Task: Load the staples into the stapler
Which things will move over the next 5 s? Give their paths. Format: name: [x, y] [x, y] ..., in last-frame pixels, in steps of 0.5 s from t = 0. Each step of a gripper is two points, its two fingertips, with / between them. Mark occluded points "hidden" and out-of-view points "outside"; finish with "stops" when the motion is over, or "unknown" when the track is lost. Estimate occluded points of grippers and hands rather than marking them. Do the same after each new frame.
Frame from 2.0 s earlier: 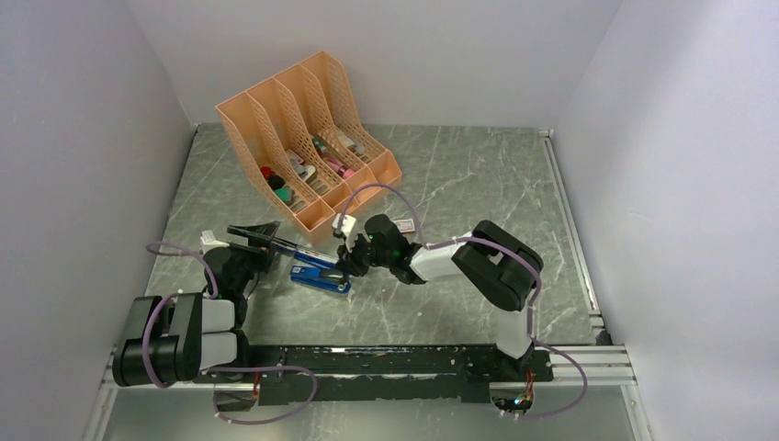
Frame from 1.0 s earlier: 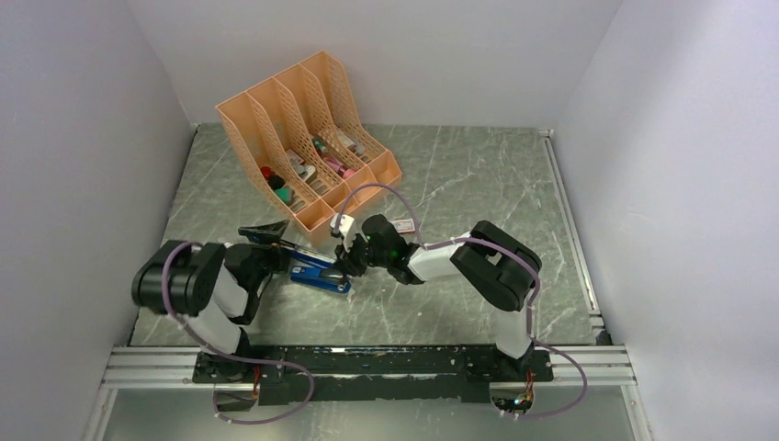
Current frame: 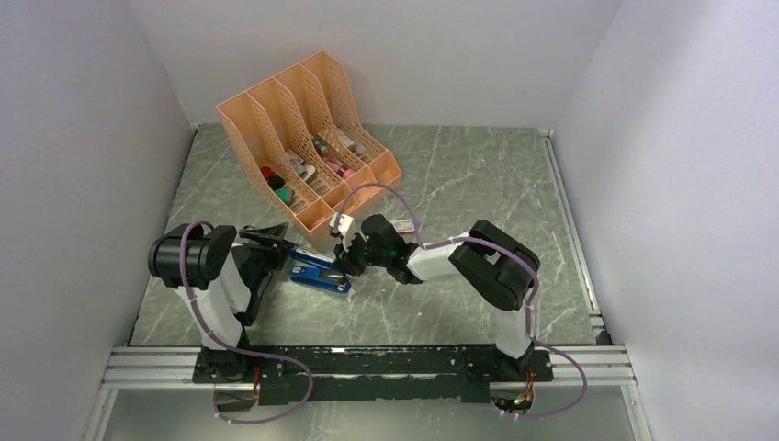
blue stapler with black top: [299, 250] [304, 252] [307, 254] [313, 256] [316, 258] [318, 260] [319, 262] stops
blue stapler with black top: [320, 279] [320, 279] [320, 279] [320, 279] [320, 279] [320, 280] [320, 281] [322, 282] [326, 284] [331, 287] [351, 294]
robot's left gripper: [287, 243]/[288, 225] [278, 231]/[285, 221] [278, 240]/[293, 232] [282, 232]/[303, 226] [289, 226]/[314, 221] [290, 217]/[314, 211] [282, 231]/[308, 220] [288, 253]/[309, 244] [295, 262]/[311, 255] [305, 267]/[319, 262] [322, 287]/[339, 283]
robot's right gripper: [332, 266]/[334, 261] [331, 267]/[333, 263] [331, 268]/[333, 264] [331, 268]/[333, 264] [330, 268]/[332, 264] [331, 270]/[334, 264] [350, 277]/[358, 262] [349, 270]/[364, 266] [341, 278]/[357, 282] [340, 281]/[356, 286] [368, 283]/[383, 287]

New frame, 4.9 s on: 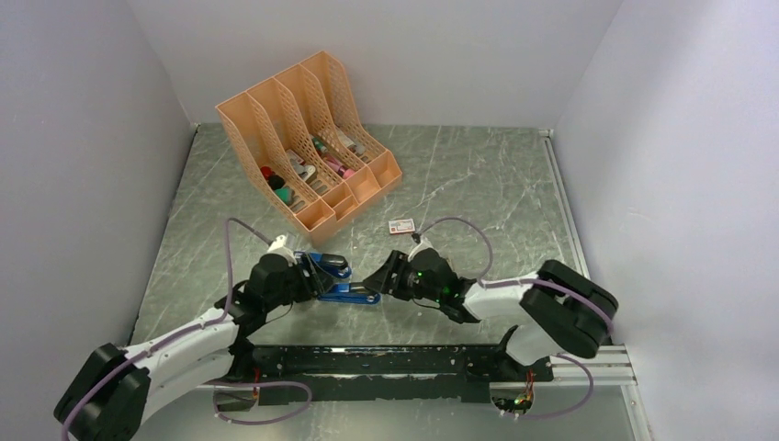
blue stapler with black top: [349, 294] [353, 296] [353, 296] [356, 298] [361, 299] [359, 294] [362, 297] [362, 297] [363, 295] [366, 293] [382, 291]
robot's left gripper: [320, 283]/[336, 278] [304, 249]/[334, 245] [287, 225]/[322, 234] [319, 239]/[339, 267] [337, 261]/[344, 294] [350, 277]/[350, 312] [342, 289]/[342, 303] [343, 286]/[343, 302] [343, 293]/[344, 301] [345, 291]/[346, 300] [366, 292]/[369, 299]
robot's right gripper: [364, 282]/[378, 286] [387, 277]/[402, 274] [364, 288]/[368, 264] [366, 302]/[365, 286] [376, 302]/[376, 292] [375, 294]/[376, 283] [376, 298]/[377, 288] [376, 298]/[376, 287] [375, 297]/[375, 287] [380, 274]/[396, 257] [412, 255]/[431, 267]

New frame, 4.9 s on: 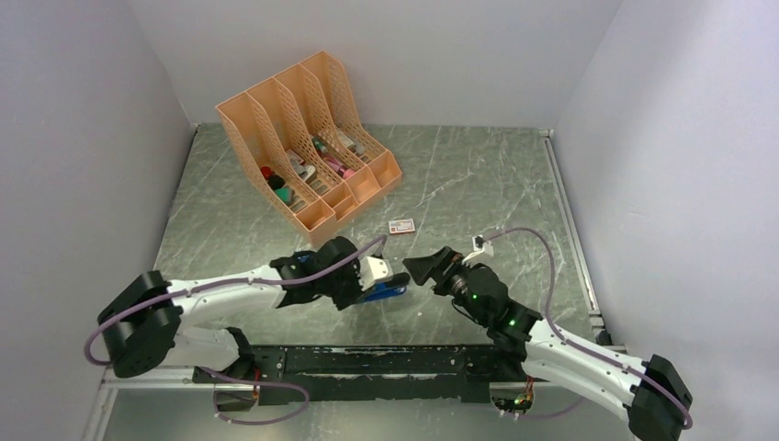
blue stapler with black top: [380, 290] [391, 294] [397, 295] [400, 294] [398, 293] [393, 292] [393, 295] [398, 304] [417, 319] stops
robot's left gripper: [360, 291]/[363, 299] [373, 300]/[378, 306] [383, 308]/[389, 312] [387, 310]/[394, 314] [384, 310]/[391, 314] [380, 306]/[386, 310] [379, 308]/[385, 312] [377, 309]/[381, 317] [404, 303]/[405, 335] [349, 244]/[373, 277] [301, 238]/[334, 262]
robot's right gripper: [406, 259]/[427, 266] [414, 260]/[428, 279] [408, 276]/[421, 302] [397, 274]/[409, 301] [395, 273]/[405, 298] [394, 280]/[399, 290] [395, 272]/[409, 289] [430, 244]/[453, 259] [455, 247]/[480, 263] [395, 256]/[427, 249] [328, 262]/[340, 235]

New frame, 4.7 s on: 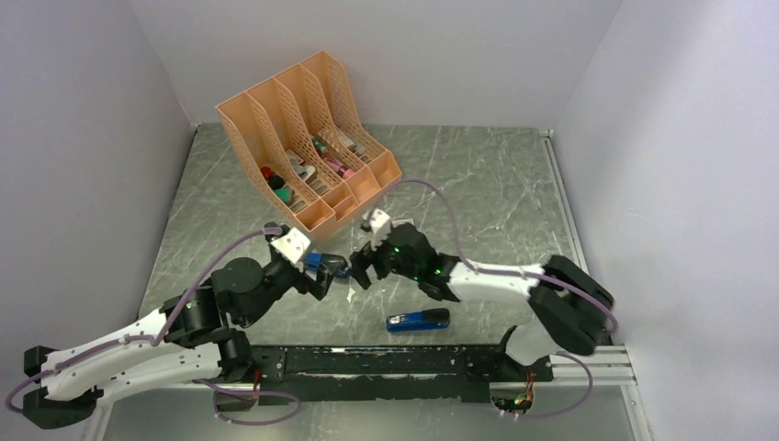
blue stapler with black top: [323, 264] [339, 265] [355, 266] [370, 269] [377, 280] [377, 285] [373, 278] [368, 271] [369, 271] [374, 274] [374, 276]
robot's left gripper: [311, 233]/[342, 260] [296, 238]/[330, 262] [301, 242]/[334, 266] [342, 260]/[361, 291] [348, 267]/[357, 299] [357, 280]/[358, 290] [355, 278]/[358, 288] [349, 264]/[354, 271] [358, 272]/[364, 278] [362, 282]/[369, 285] [362, 285]/[370, 287]
robot's right gripper: [348, 269]/[370, 246] [324, 264]/[331, 240] [334, 263]/[336, 254] [374, 268]/[377, 260] [384, 279]/[387, 271] [381, 283]/[383, 274] [378, 279]/[382, 265] [389, 237]/[410, 235] [385, 238]/[401, 257] [381, 256]/[398, 278] [368, 258]/[385, 279]

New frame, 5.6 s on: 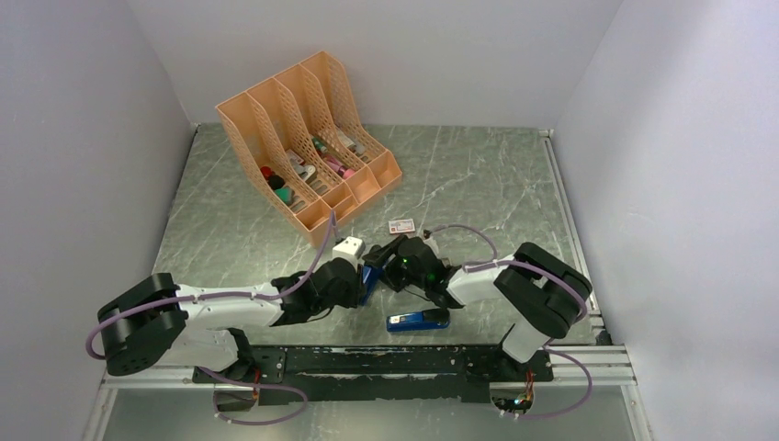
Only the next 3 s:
robot's left gripper: [360, 287]/[367, 290] [359, 290]/[366, 292] [354, 278]/[360, 283] [349, 280]/[350, 287] [341, 257]/[348, 284] [298, 212]/[331, 231] [239, 230]/[277, 222]
robot's right gripper: [366, 258]/[376, 273] [364, 260]/[380, 274] [382, 246]/[407, 252] [398, 241]/[426, 238] [405, 243]/[435, 238] [423, 226]/[459, 218] [447, 233]/[483, 231]

